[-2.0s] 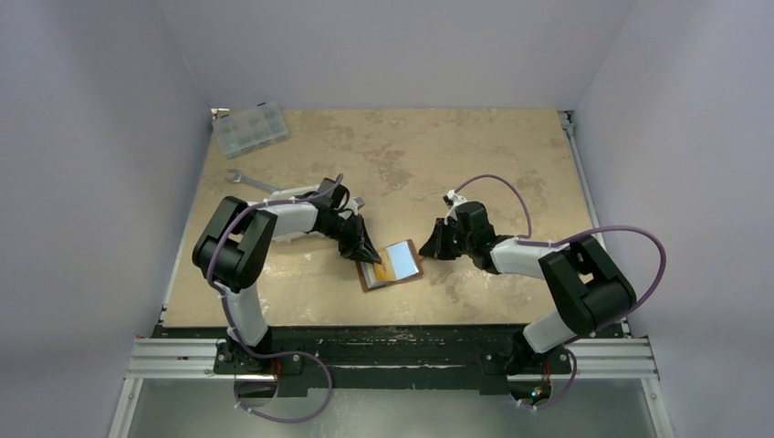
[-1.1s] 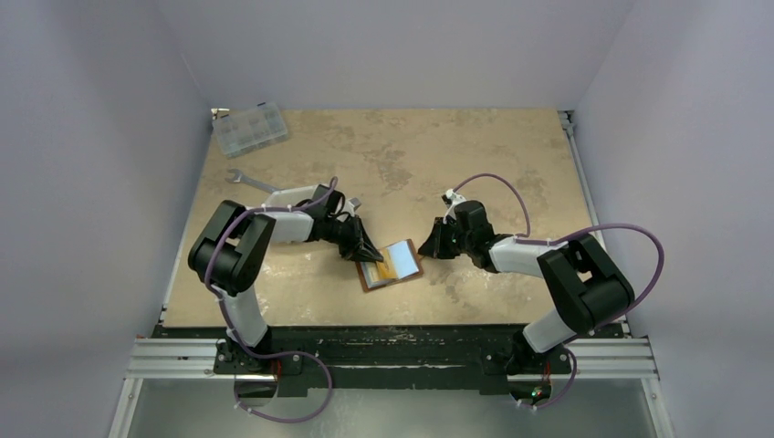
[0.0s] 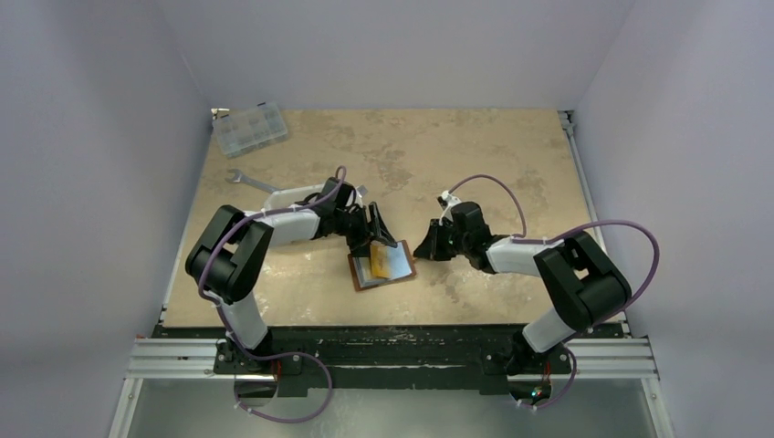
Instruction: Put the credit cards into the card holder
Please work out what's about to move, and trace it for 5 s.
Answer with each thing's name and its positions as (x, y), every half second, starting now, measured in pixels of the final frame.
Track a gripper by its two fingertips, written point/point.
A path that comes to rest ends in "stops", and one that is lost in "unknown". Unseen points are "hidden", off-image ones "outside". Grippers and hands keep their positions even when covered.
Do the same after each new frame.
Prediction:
brown card holder: (382, 265) (375, 268) (374, 269) (372, 270) (371, 270) (366, 271) (363, 272) (360, 275) stops
gold credit card: (379, 259) (374, 263) hidden hidden (364, 274) (360, 277) (358, 279) (356, 281) (353, 283) stops
gold credit card with black stripe: hidden hidden hidden hidden hidden hidden hidden hidden hidden (373, 260) (396, 225)
robot's left gripper: (379, 254)/(395, 245) (376, 257)/(393, 247) (375, 259)/(392, 249) (375, 259)/(391, 249) (374, 259)/(391, 249) (371, 260)/(388, 250) (365, 261)/(384, 253) (357, 266)/(378, 258) (356, 267)/(378, 259) (346, 256)/(375, 246) (365, 211)/(385, 201)
robot's right gripper: (417, 252)/(418, 252) (417, 247)/(424, 246) (377, 259)/(401, 245) (360, 278)/(370, 269) (364, 273)/(370, 268) (363, 270)/(365, 269) (363, 273)/(367, 269) (368, 279)/(375, 272) (371, 274)/(371, 274) (377, 268)/(377, 267) (406, 237)/(406, 237)

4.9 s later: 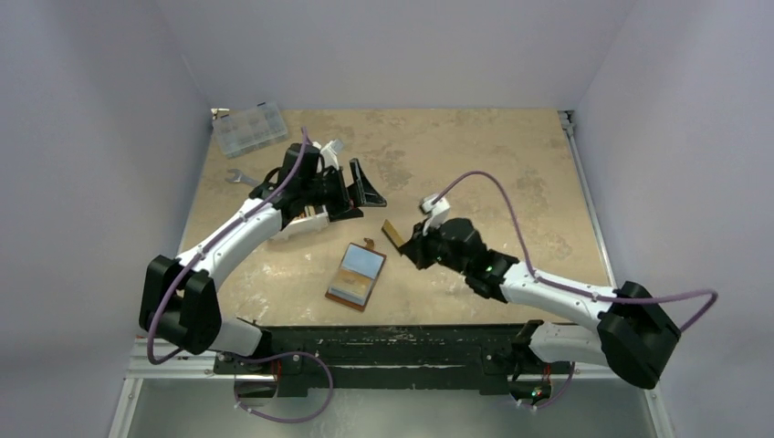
brown card holder: (356, 276) (356, 276) (356, 276) (356, 276) (356, 276) (356, 277) (358, 276) (383, 266) (392, 264) stops
gold credit card: (351, 284) (351, 284) (351, 284) (351, 284) (351, 285) (351, 286) (353, 285) (376, 273) (384, 269) stops
gold credit card with black stripe: (394, 236) (400, 194) (398, 190) (360, 208) (351, 230) (346, 253) (351, 263) (378, 258) (386, 262) stops
robot's left gripper: (363, 214)/(385, 202) (380, 196)/(387, 191) (396, 198)/(396, 197) (359, 209)/(360, 209) (341, 247)/(342, 247) (344, 258)/(345, 258) (346, 267)/(347, 266) (376, 263)/(377, 263) (388, 257)/(389, 257) (384, 267)/(385, 267) (385, 273)/(386, 272)
robot's right gripper: (401, 247)/(401, 247) (408, 207)/(408, 207) (406, 204)/(406, 204) (390, 209)/(403, 205) (368, 250)/(378, 244) (369, 257)/(376, 252) (375, 257)/(375, 257) (412, 252)/(412, 252) (418, 256)/(419, 256) (410, 255)/(420, 253) (411, 254)/(412, 254)

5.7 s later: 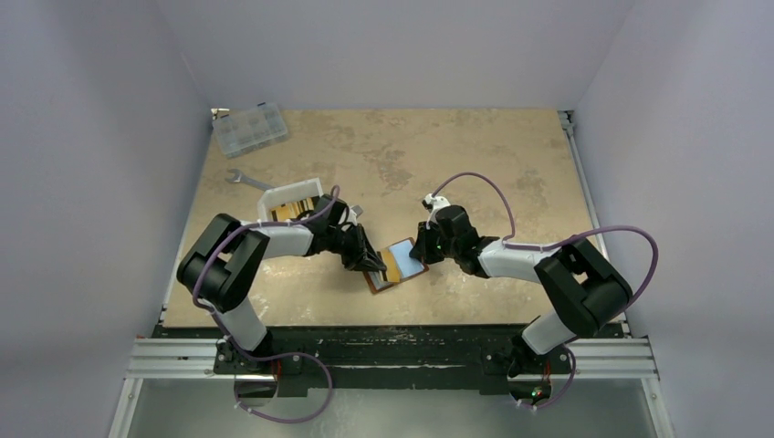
robot's left gripper: (384, 268)/(385, 267) (385, 266)/(386, 266) (388, 263)/(389, 263) (388, 264)/(389, 263) (390, 265)/(391, 264) (395, 265)/(396, 264) (398, 265)/(405, 258) (394, 267)/(404, 259) (394, 267)/(404, 259) (394, 267)/(404, 259) (387, 265)/(397, 258)
robot's right gripper: (411, 253)/(412, 253) (411, 252)/(411, 252) (411, 252)/(411, 252) (410, 252)/(411, 252) (410, 252)/(411, 252) (414, 255)/(416, 255) (414, 255)/(417, 255) (411, 258)/(422, 255) (388, 278)/(413, 263) (390, 276)/(417, 263) (387, 272)/(404, 265)

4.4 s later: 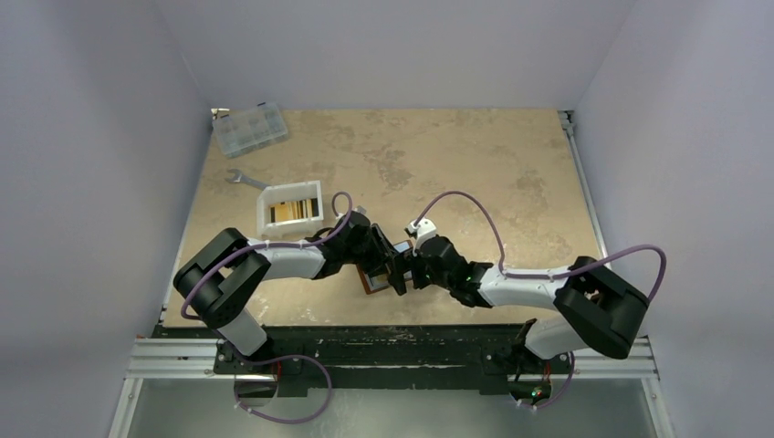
robot's left gripper: (394, 267)/(404, 259) (388, 266)/(398, 258) (376, 266)/(387, 258) (369, 266)/(378, 260) (376, 262)/(383, 257) (381, 259)/(382, 259) (383, 261)/(384, 261) (381, 261)/(382, 261) (382, 261)/(383, 260) stops
robot's right gripper: (390, 278)/(417, 264) (388, 272)/(407, 265) (385, 271)/(404, 265) (385, 271)/(404, 265) (385, 271)/(404, 264) (383, 271)/(407, 263) (409, 262)/(423, 259) (413, 256)/(422, 254) (408, 254)/(423, 250) (412, 248)/(416, 247) (410, 247)/(413, 246)

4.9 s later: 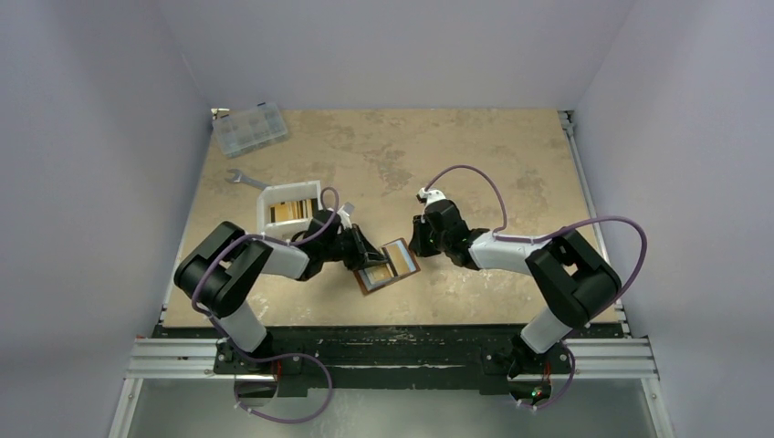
brown card holder: (386, 266) (385, 267) (377, 269) (390, 267) (398, 266) (405, 265) (402, 266) (399, 266) stops
gold credit card: (376, 272) (376, 273) (370, 273) (382, 270) (389, 269) (395, 269) (392, 269) (389, 269) stops
gold credit card with black stripe: (395, 259) (398, 258) (393, 260) (407, 264) (415, 262) (422, 262) (420, 263) stops
robot's left gripper: (386, 260)/(387, 259) (389, 261)/(391, 258) (380, 263)/(391, 257) (391, 254)/(398, 252) (411, 260)/(415, 259) (408, 265)/(410, 265) (406, 265)/(407, 264) (406, 265)/(407, 265) (406, 265)/(407, 265) (405, 265)/(407, 264) (393, 248)/(399, 247)
robot's right gripper: (410, 247)/(414, 246) (408, 247)/(412, 247) (409, 250)/(413, 249) (424, 256)/(428, 256) (435, 247)/(453, 249) (420, 257)/(436, 256) (414, 264)/(427, 264) (416, 265)/(430, 265) (416, 267)/(428, 267) (416, 266)/(426, 266) (411, 266)/(420, 265)

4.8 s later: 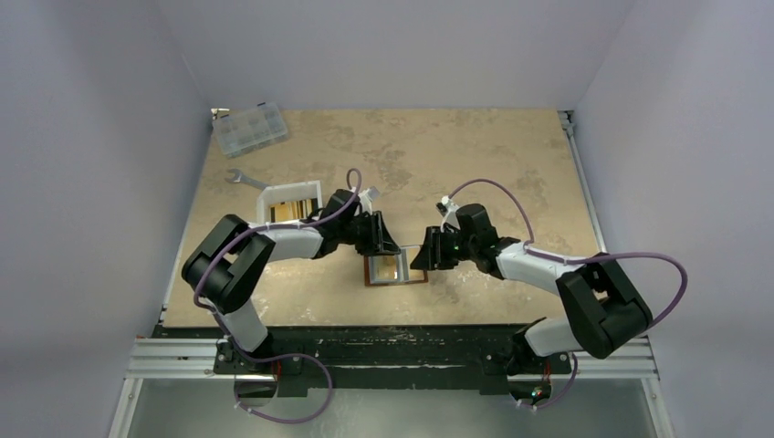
brown card holder: (395, 265) (395, 265) (393, 266) (391, 266) (391, 266) (391, 266) (389, 266) (387, 265) (385, 265) stops
gold credit card: (386, 266) (386, 266) (384, 267) (382, 267) (381, 267) (381, 267) (379, 267) (376, 266) (376, 267) (373, 266) (370, 264)
robot's left gripper: (395, 252)/(400, 251) (400, 254)/(402, 254) (399, 265)/(400, 265) (398, 265)/(399, 265) (398, 265)/(399, 265) (398, 265)/(399, 265) (398, 266)/(399, 265) (385, 252)/(390, 251) (350, 221)/(356, 219) (356, 227)/(362, 224) (325, 217)/(340, 209)
robot's right gripper: (411, 265)/(420, 265) (414, 267)/(424, 267) (414, 268)/(424, 269) (411, 270)/(421, 270) (412, 266)/(422, 266) (410, 271)/(419, 271) (408, 271)/(416, 271) (398, 262)/(406, 261) (362, 259)/(375, 254) (371, 269)/(384, 264) (367, 266)/(382, 258)

